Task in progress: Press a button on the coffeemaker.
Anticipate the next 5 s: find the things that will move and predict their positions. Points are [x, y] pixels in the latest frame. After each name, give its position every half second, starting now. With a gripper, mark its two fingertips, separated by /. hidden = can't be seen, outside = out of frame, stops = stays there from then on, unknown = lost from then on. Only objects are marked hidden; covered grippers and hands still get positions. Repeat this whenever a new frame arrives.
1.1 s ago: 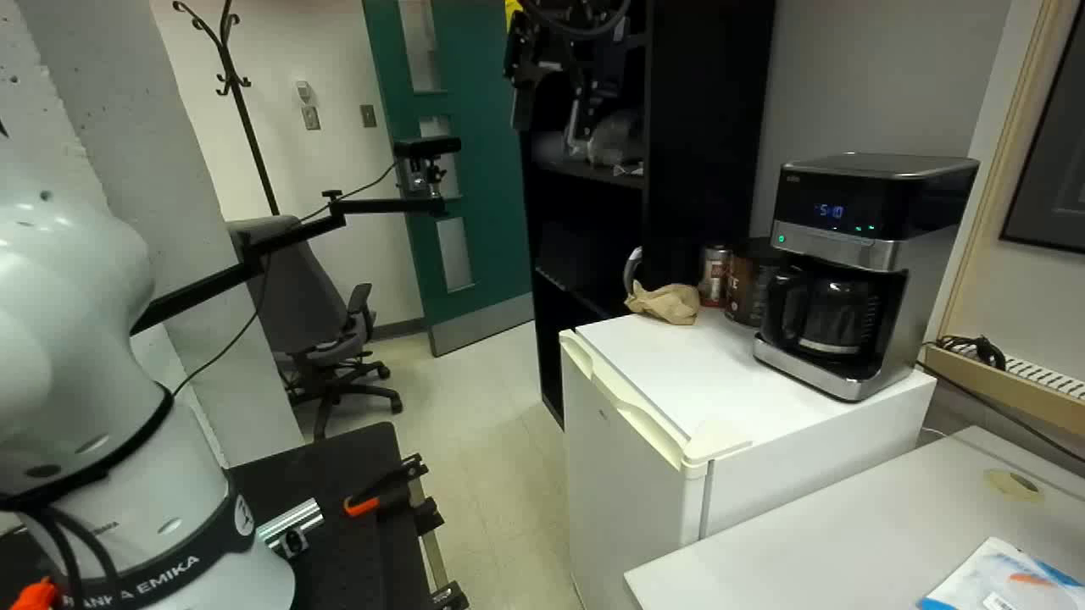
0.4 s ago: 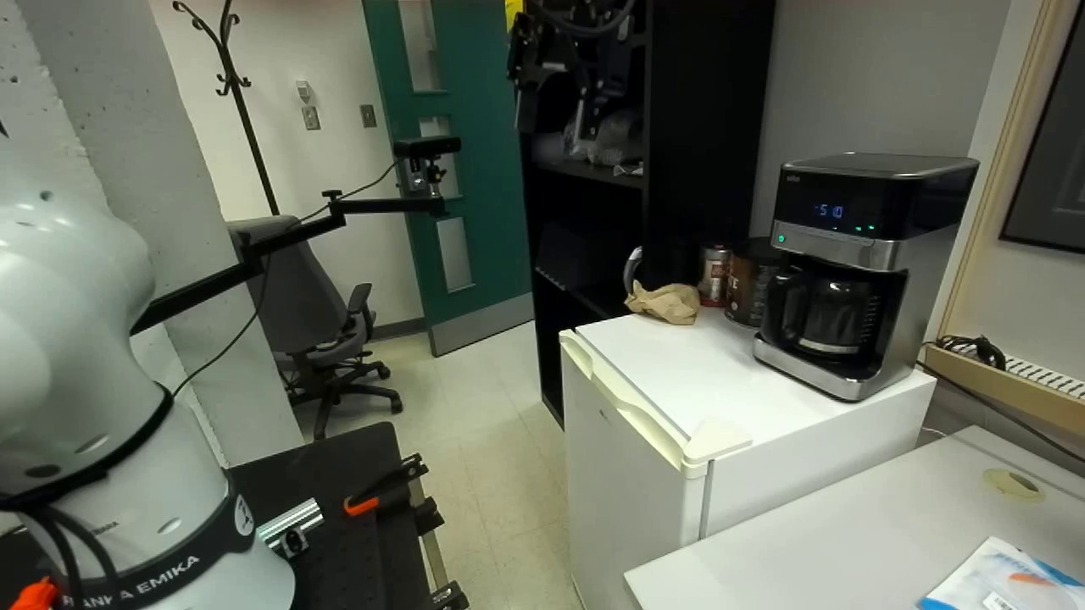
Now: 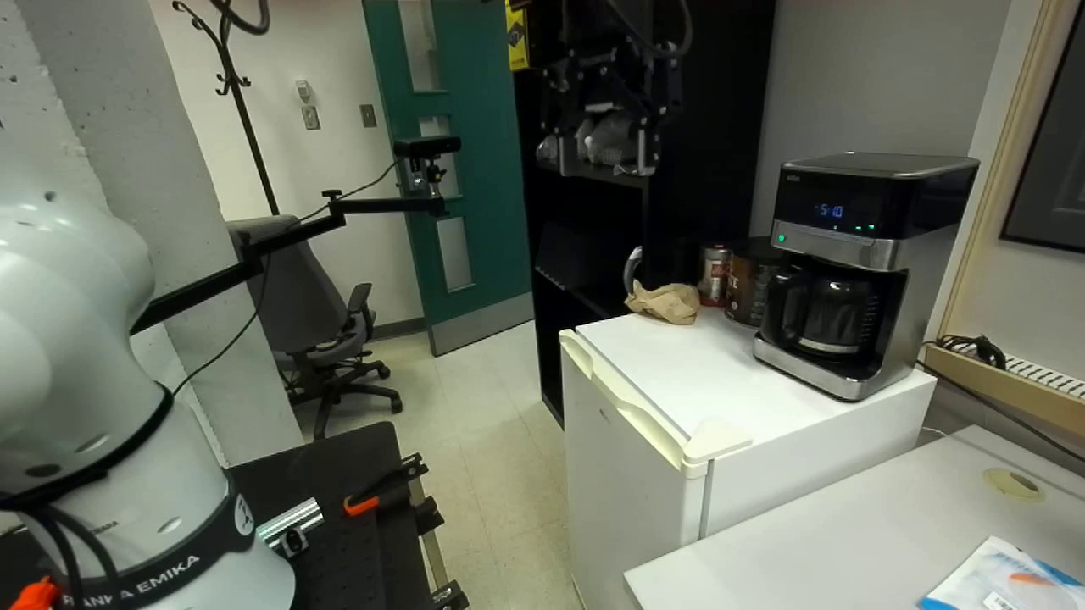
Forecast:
gripper: [647, 174]/[576, 177] [731, 218]/[652, 238] [785, 228]/[715, 267] [826, 215]/[785, 257] [841, 225]/[832, 236] [849, 237]/[849, 238] [860, 240]/[859, 241] [861, 247]/[860, 248] [853, 250]/[852, 250] [813, 263]/[813, 264] [790, 265]/[789, 265]

